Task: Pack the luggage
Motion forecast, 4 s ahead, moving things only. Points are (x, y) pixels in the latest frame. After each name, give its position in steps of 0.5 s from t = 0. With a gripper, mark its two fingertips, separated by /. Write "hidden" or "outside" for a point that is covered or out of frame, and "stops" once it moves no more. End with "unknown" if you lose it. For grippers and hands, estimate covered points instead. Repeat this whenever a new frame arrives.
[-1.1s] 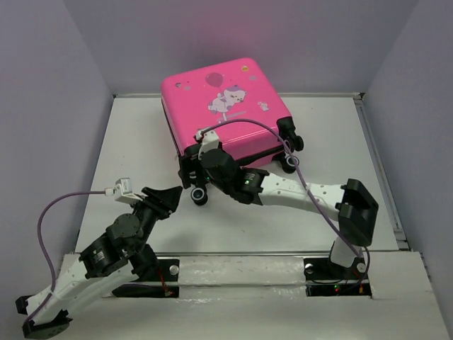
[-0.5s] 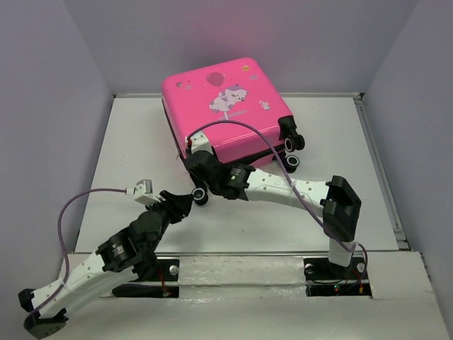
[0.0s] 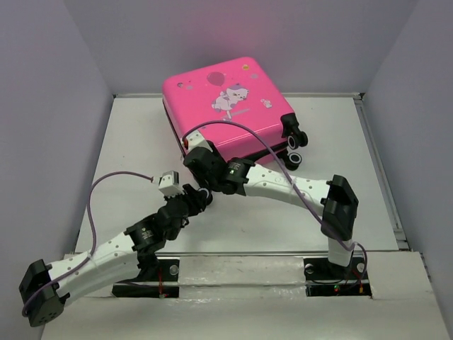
pink hard-shell suitcase: (229, 120) (229, 119) (231, 118) (232, 117) (233, 119) (235, 130) (236, 134) (234, 139) (233, 140)
robot's left gripper: (195, 194)/(205, 191) (197, 175)/(206, 173) (208, 172)/(213, 172) (211, 172)/(217, 172) (213, 172)/(213, 172) (195, 173)/(195, 173) (176, 166)/(176, 166) (152, 145)/(169, 141) (151, 148)/(171, 149)
robot's right gripper: (205, 170)/(216, 162) (205, 172)/(216, 164) (209, 173)/(221, 165) (213, 173)/(224, 164) (213, 174)/(225, 166) (229, 184)/(241, 176) (233, 194)/(243, 185) (210, 207)/(230, 189) (281, 170)/(303, 156)

